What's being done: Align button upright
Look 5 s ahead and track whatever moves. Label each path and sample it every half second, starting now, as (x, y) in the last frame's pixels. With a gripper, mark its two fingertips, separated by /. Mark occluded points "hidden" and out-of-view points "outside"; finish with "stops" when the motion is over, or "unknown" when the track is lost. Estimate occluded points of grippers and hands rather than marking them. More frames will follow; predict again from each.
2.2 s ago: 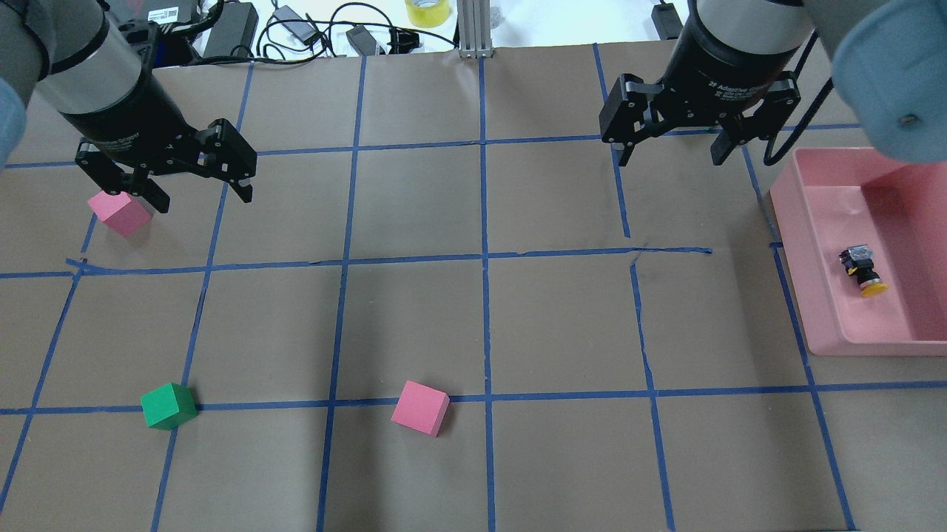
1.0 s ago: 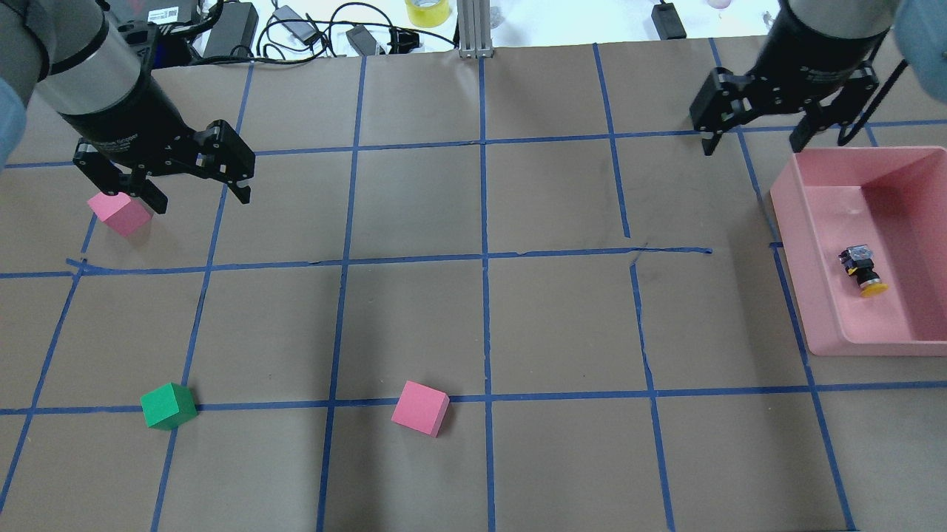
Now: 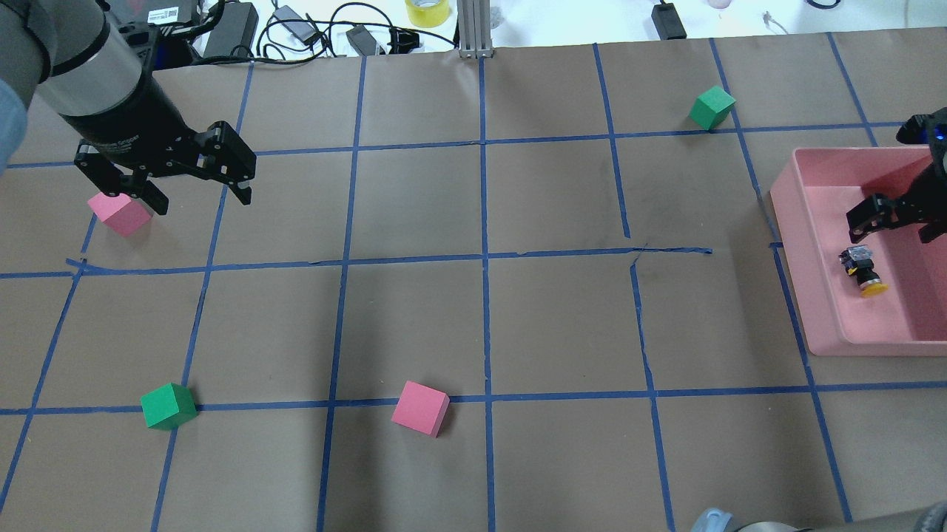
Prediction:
robot's right gripper: (858, 234)/(924, 235) (860, 249)/(924, 248) (854, 252)/(913, 250) (848, 248)/(902, 240) (842, 250)/(893, 239) (837, 257)/(886, 247) (837, 259)/(887, 249) (834, 263)/(885, 255) (831, 271)/(880, 263) (843, 275)/(868, 270) (848, 271)/(872, 267)

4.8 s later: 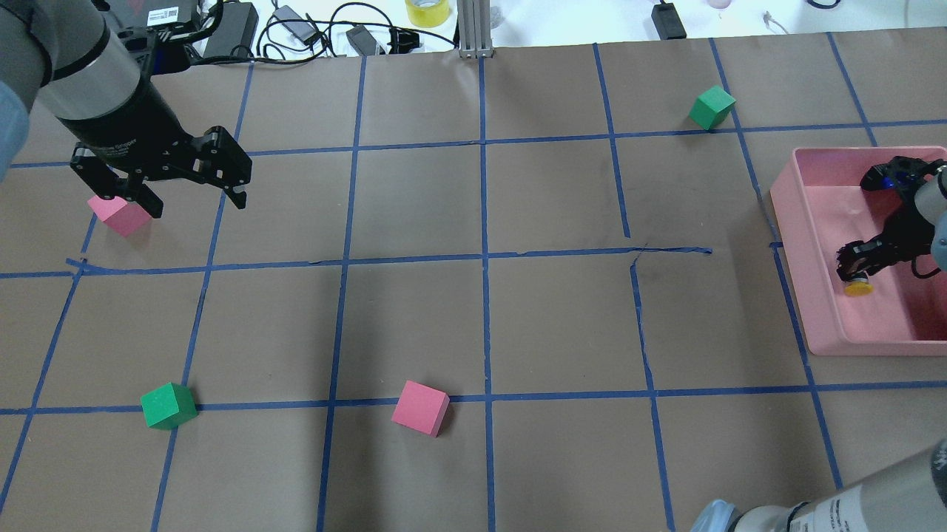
black push button with yellow cap: (855, 272) (867, 250) (873, 192) (763, 164) (624, 174) (522, 224) (469, 253) (469, 261) stops
robot's left gripper: (161, 212)/(239, 203) (160, 215)/(238, 207) (160, 215)/(238, 207) (160, 215)/(238, 207) (160, 214)/(238, 206) (161, 214)/(238, 206) (162, 215)/(239, 207) (163, 214)/(240, 207) (164, 208)/(240, 200) (163, 215)/(238, 205) (197, 200)/(267, 190)
robot's right gripper: (846, 273)/(870, 269) (860, 253)/(886, 249) (865, 194)/(893, 190) (755, 165)/(784, 162) (555, 188)/(580, 181) (471, 238)/(494, 226) (460, 262)/(481, 250) (460, 266)/(481, 254) (446, 269)/(480, 251) (467, 233)/(519, 212) (566, 197)/(634, 182)

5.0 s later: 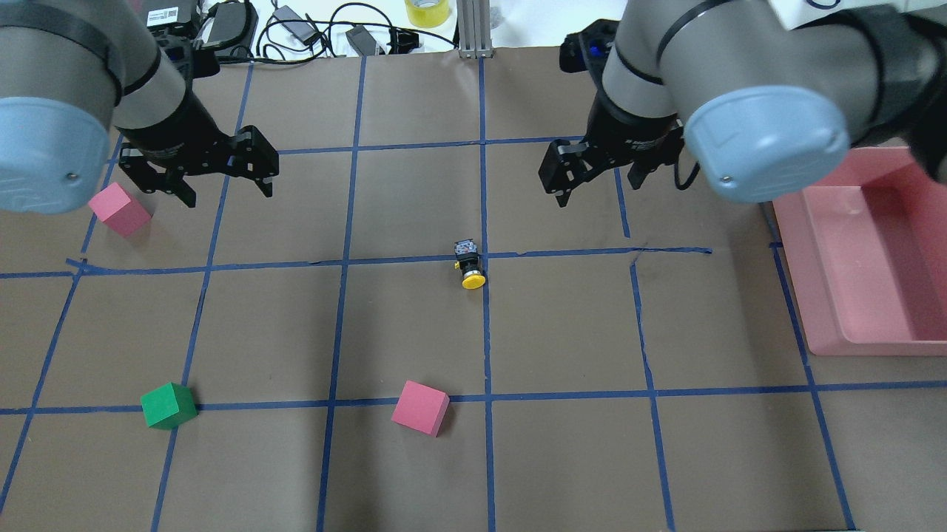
robot's left gripper: (193, 200)/(263, 190) (288, 206)/(352, 195) (348, 224)/(405, 209) (402, 246)/(455, 227) (428, 269)/(479, 252) (446, 290)/(494, 271) (458, 300)/(496, 283) (476, 289)/(480, 287) (480, 287)/(483, 285) (464, 290)/(502, 270) (438, 278)/(486, 258)
robot's right gripper: (561, 199)/(628, 184) (634, 161)/(719, 155) (664, 146)/(755, 145) (660, 147)/(748, 147) (652, 127)/(735, 124) (650, 90)/(732, 86) stops

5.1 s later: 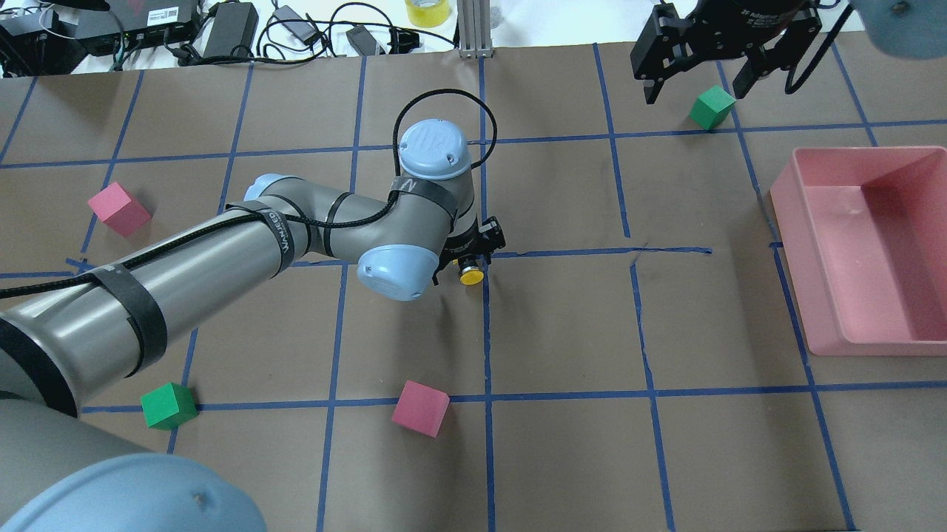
black push button with yellow cap: (471, 262) (471, 262) (472, 261) (480, 261) (490, 261) (490, 260) (490, 261) (487, 262) (460, 250) hidden (411, 201)
robot's left gripper: (435, 279)/(483, 259) (437, 285)/(483, 267) (454, 290)/(489, 275) (469, 282)/(476, 279) (468, 281)/(476, 278) (451, 285)/(490, 268) (461, 282)/(481, 273) (463, 275)/(465, 275) (413, 248)/(414, 248) (382, 217)/(384, 217) (390, 206)/(392, 206)

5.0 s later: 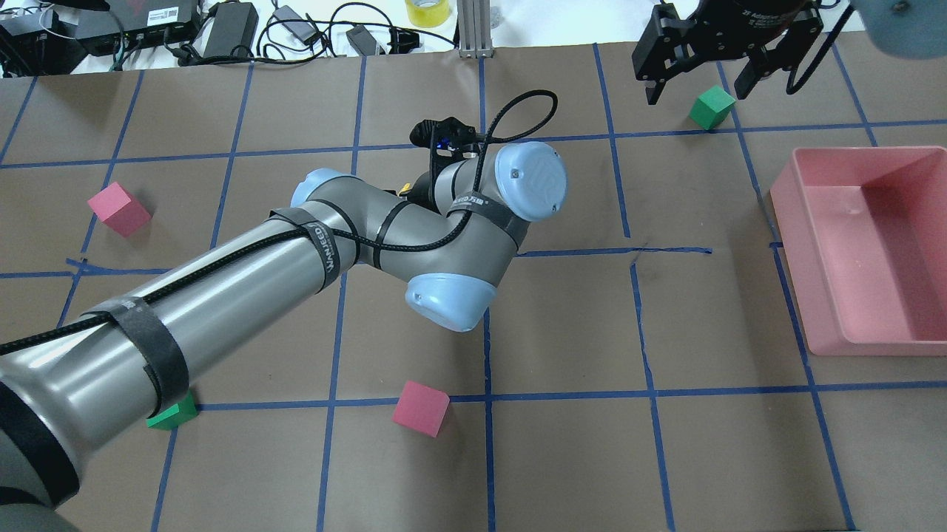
black push button with yellow cap: (411, 201) (408, 209) (404, 222) (411, 228) (415, 232) (413, 228) (413, 229) (414, 230) (414, 232) (418, 231) (423, 231)
robot's left gripper: (390, 206)/(391, 206) (385, 214)/(386, 214) (383, 222)/(384, 222) (393, 230)/(394, 230) (397, 232)/(398, 232) (393, 223)/(394, 223) (395, 229)/(396, 229) (396, 230)/(397, 230) (396, 232)/(397, 232) (390, 235)/(401, 236) (390, 240)/(421, 243)

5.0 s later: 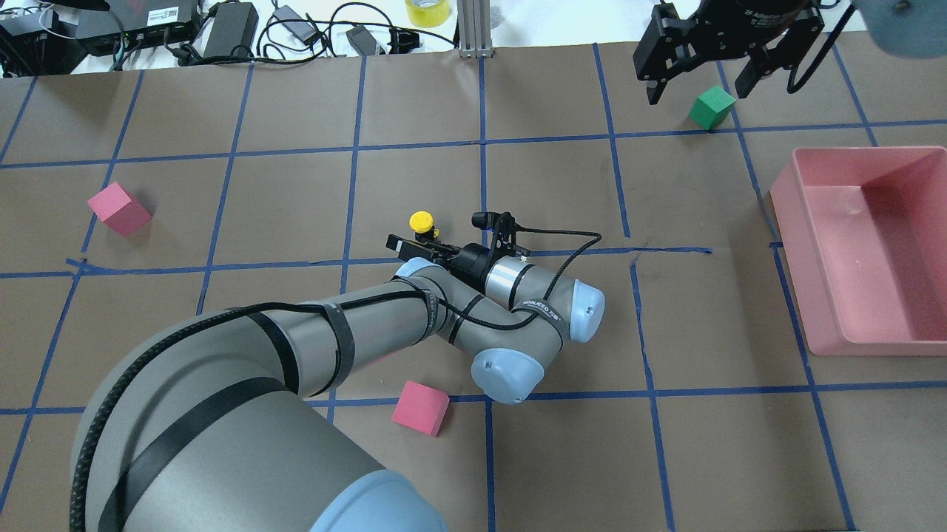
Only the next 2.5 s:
robot's left gripper: (389, 240)/(420, 242) (400, 257)/(439, 260) (392, 266)/(438, 276) (351, 253)/(408, 265) (266, 196)/(338, 201) (223, 169)/(299, 163)

